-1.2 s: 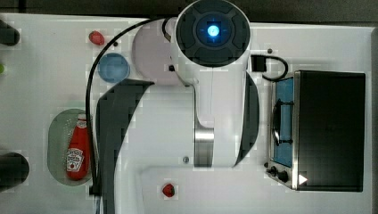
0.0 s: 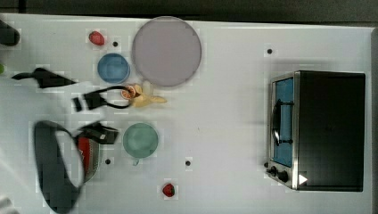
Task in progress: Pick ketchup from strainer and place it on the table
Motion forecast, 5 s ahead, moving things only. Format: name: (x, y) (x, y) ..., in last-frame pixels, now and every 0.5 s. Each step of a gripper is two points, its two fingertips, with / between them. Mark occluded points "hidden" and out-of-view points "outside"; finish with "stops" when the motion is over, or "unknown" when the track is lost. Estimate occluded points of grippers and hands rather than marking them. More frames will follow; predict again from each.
red ketchup bottle: (78, 149) (78, 149) (78, 149) (78, 149) (78, 149) (77, 151) (53, 162) (37, 161) (71, 134) (133, 110) (172, 104)
gripper: (110, 132)/(74, 116) (60, 148)/(25, 144) (63, 145)/(31, 147) (82, 145)/(55, 146) (87, 146)/(62, 145) (84, 146)/(67, 144) (58, 157)/(38, 153) (37, 160)/(15, 158) (71, 118)/(48, 113) (155, 100)/(134, 93) (203, 100)/(182, 94)

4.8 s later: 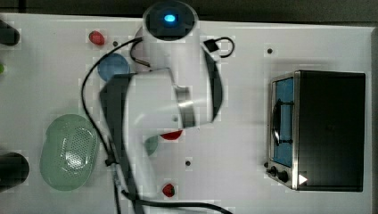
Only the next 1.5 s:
red ketchup bottle: (172, 104) hidden hidden (188, 130)
gripper: (189, 97)/(168, 92) (207, 106)/(188, 101) (206, 127)/(187, 122) (212, 121)/(186, 114)

